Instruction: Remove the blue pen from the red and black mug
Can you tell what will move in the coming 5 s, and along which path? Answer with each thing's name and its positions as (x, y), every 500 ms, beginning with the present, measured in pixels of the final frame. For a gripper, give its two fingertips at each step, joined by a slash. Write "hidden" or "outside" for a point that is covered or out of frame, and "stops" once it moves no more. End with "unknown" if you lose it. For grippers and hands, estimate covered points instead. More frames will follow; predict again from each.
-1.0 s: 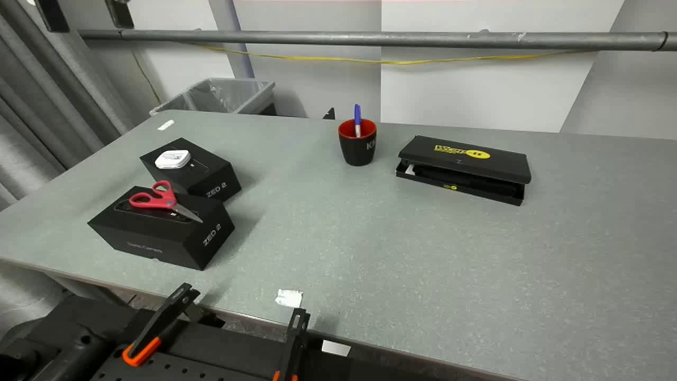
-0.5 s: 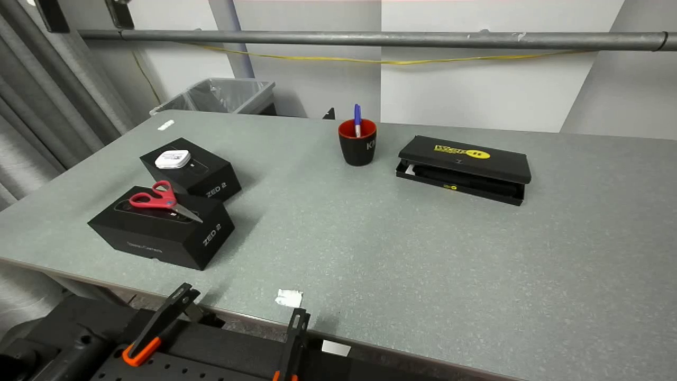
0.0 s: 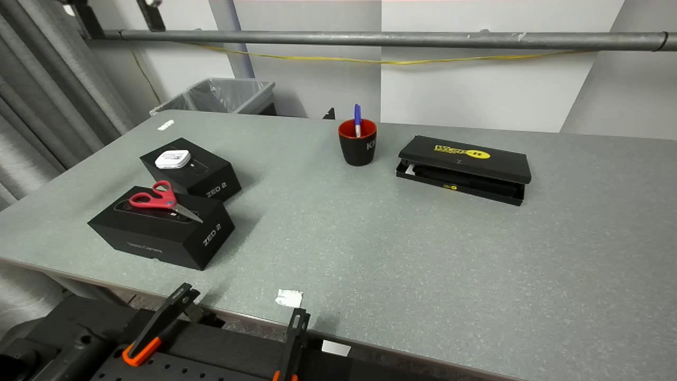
gripper: (162, 30)/(107, 38) (284, 52)/(237, 56) (292, 54)/(245, 56) (318, 70)/(275, 77) (354, 98)/(316, 100) (354, 98)/(316, 100) (366, 103)/(331, 104) (369, 105)/(336, 105) (369, 108)/(337, 108) (363, 112)/(348, 111) (360, 109)/(357, 109)

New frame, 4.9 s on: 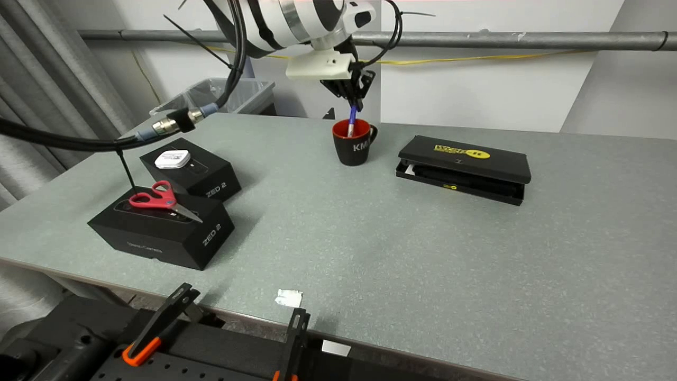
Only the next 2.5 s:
blue-capped pen: (351, 130) (352, 101) (314, 110) (282, 142) (300, 165) (312, 168)
gripper: (360, 109)/(356, 109) (365, 82)/(362, 82) (317, 61)/(313, 61) (283, 125)/(280, 125) (297, 143)/(291, 145) (301, 131)/(278, 140)

